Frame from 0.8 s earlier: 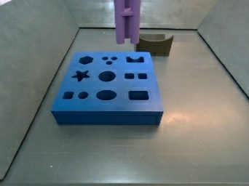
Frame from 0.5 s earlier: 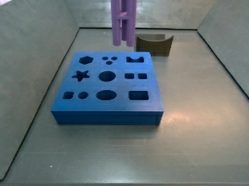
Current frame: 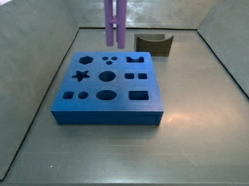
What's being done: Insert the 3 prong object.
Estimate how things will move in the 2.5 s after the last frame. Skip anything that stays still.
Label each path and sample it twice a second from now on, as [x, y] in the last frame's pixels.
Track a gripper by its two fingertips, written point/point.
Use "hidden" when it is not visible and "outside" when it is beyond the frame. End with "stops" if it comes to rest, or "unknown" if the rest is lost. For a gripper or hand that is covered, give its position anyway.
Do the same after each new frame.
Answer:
purple three-prong peg: [116, 15] [112, 20] [109, 26] [108, 31] [109, 35] [109, 38]
robot gripper: outside outside [112, 18]/[101, 14] [112, 22]/[102, 17] [112, 29]/[103, 24] [112, 33]/[103, 28]

